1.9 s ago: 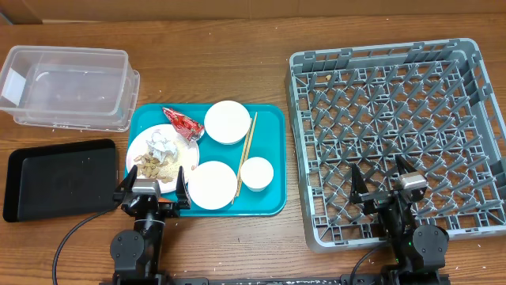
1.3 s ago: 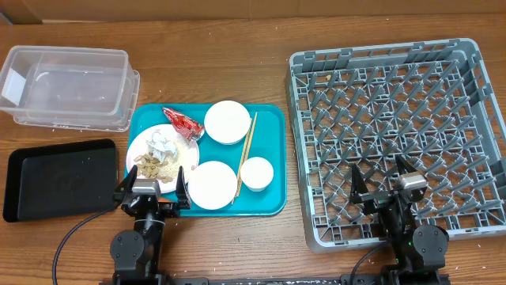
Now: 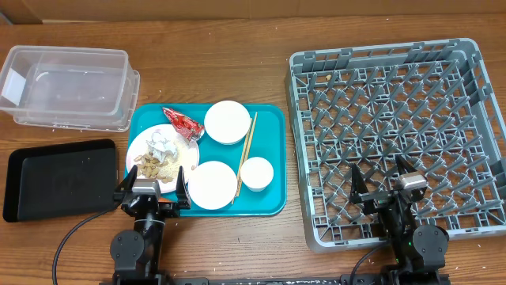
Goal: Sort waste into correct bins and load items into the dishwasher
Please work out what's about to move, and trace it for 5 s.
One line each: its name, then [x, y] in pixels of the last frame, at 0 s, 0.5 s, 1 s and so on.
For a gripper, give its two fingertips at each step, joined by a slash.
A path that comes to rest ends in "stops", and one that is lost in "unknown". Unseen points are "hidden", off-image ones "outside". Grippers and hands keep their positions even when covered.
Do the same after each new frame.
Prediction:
crumpled white napkin: [162, 146] [162, 146] [162, 146] [162, 146] [162, 146] hidden hidden hidden hidden hidden [96, 89]
robot's left gripper: [138, 167]/[180, 168] [137, 166]/[179, 167] [137, 171]/[180, 172] [132, 142]/[176, 144] [140, 122]/[182, 122] [145, 145]/[183, 136] [146, 158]/[179, 144] [159, 152]/[165, 149] [152, 120]/[153, 120] [77, 78]/[88, 72] [108, 88]/[133, 74]
robot's right gripper: [352, 167]/[393, 156] [352, 166]/[393, 157] [362, 162]/[401, 160] [379, 142]/[421, 147] [377, 124]/[421, 132] [373, 132]/[417, 140] [373, 137]/[417, 145] stops

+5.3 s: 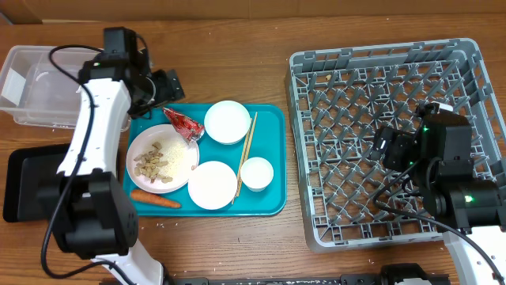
red wrapper: [183, 124] [169, 116] [139, 98] [109, 81] [94, 98] [85, 108] stops
robot's left gripper: [151, 106]/[181, 92] [168, 123]/[187, 114] [173, 109]/[174, 108] [90, 62]/[92, 62] [56, 77]/[79, 61] [73, 91]/[97, 73] [140, 101]/[172, 88] [159, 132]/[195, 125] [220, 148]/[255, 157] [233, 171]/[253, 176] [246, 171]/[246, 171]
robot's right gripper: [375, 137]/[419, 146] [375, 140]/[418, 149] [376, 140]/[420, 149] [377, 140]/[421, 149] [377, 140]/[421, 149] [377, 140]/[421, 149] [372, 140]/[415, 148] [353, 135]/[392, 141] [361, 142]/[402, 150] [366, 152]/[408, 161] [369, 154]/[413, 164]

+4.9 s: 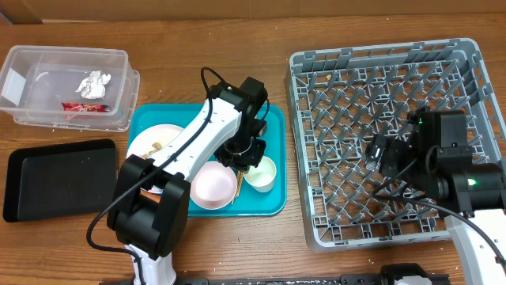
white cup: [260, 173] [279, 150] [307, 114] [327, 131] [330, 128] [350, 120] [371, 112] [401, 126] [438, 154] [474, 182] [470, 183]
robot's left gripper: [246, 171]/[246, 171] [262, 120]/[262, 120] [292, 118]/[292, 118] [312, 132]/[312, 132] [315, 127]/[315, 127] [315, 128]/[316, 126] [274, 119]/[287, 114] [149, 100]/[180, 92] [129, 106]/[164, 98] [129, 108]/[164, 100] [125, 110]/[168, 100]
robot's right gripper: [367, 153]/[409, 162] [381, 129]/[421, 140] [331, 140]/[336, 123] [332, 140]/[334, 123] [332, 140]/[334, 127] [332, 140]/[333, 128] [338, 132]/[349, 127] [458, 129]/[481, 147] [465, 166]/[487, 186] [468, 166]/[497, 192] [450, 144]/[480, 176]

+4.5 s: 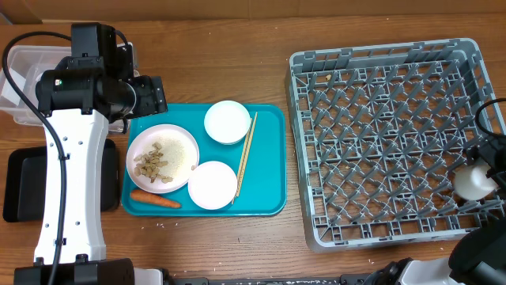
white cup: [474, 182] [470, 183] [465, 185] [463, 185] [463, 185] [463, 185] [463, 185] hidden hidden [463, 185] [463, 185]
white bowl: [227, 122] [227, 122] [227, 122] [227, 122] [228, 123] [240, 108] [282, 45] hidden [479, 90] [438, 82] [453, 85]
robot's left gripper: [129, 108]/[164, 100] [125, 110]/[168, 100] [125, 117]/[168, 106] [98, 133]/[142, 115] stops
robot's right gripper: [468, 166]/[497, 192] [450, 144]/[480, 176] [343, 73]/[374, 76] [244, 107]/[273, 97] [243, 122]/[258, 118] [254, 110]/[254, 110] [370, 34]/[370, 34] outside [480, 106]/[480, 106] [431, 103]/[431, 103] [452, 106]/[452, 106]

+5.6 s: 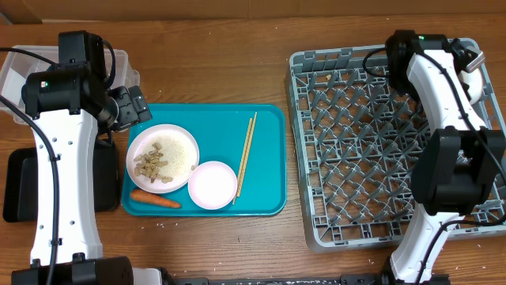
white bowl: [469, 84] [439, 90] hidden hidden [417, 100] stops
pale pink bowl: [213, 185] [213, 185] [213, 185] [213, 185] [213, 185] [213, 185] [215, 189] [272, 137] [366, 51] [404, 58] [392, 72]
robot's right gripper: [467, 104]/[467, 104] [435, 108]/[441, 110] [398, 99]/[435, 110] [295, 113]/[333, 109] [245, 163]/[272, 149] [224, 188]/[240, 175] [234, 190]/[239, 186] [251, 157]/[251, 157] [395, 70]/[395, 70] [422, 78]/[422, 78] [405, 90]/[405, 90]

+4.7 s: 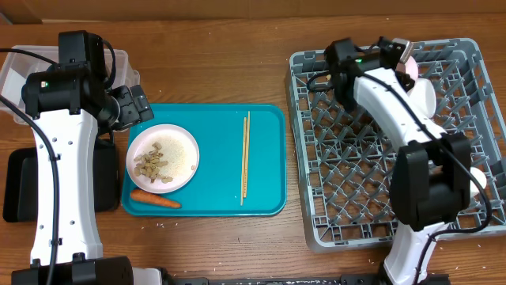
pale pink bowl: [403, 68] [384, 75] [362, 91] hidden hidden hidden [351, 97] stops
wooden chopstick: [247, 154] [247, 154] [247, 154] [247, 154] [247, 154] [247, 154] [248, 154] [249, 154] [255, 154] [261, 154] [267, 149]
robot's right gripper: [411, 88]/[411, 88] [394, 94]/[394, 94] [359, 122]/[385, 122] [334, 98]/[376, 99] [260, 125]/[296, 118] [241, 159]/[269, 150] [244, 163]/[269, 155] [248, 162]/[273, 155] [254, 163]/[272, 160] [262, 164]/[270, 162] [266, 164]/[267, 164]

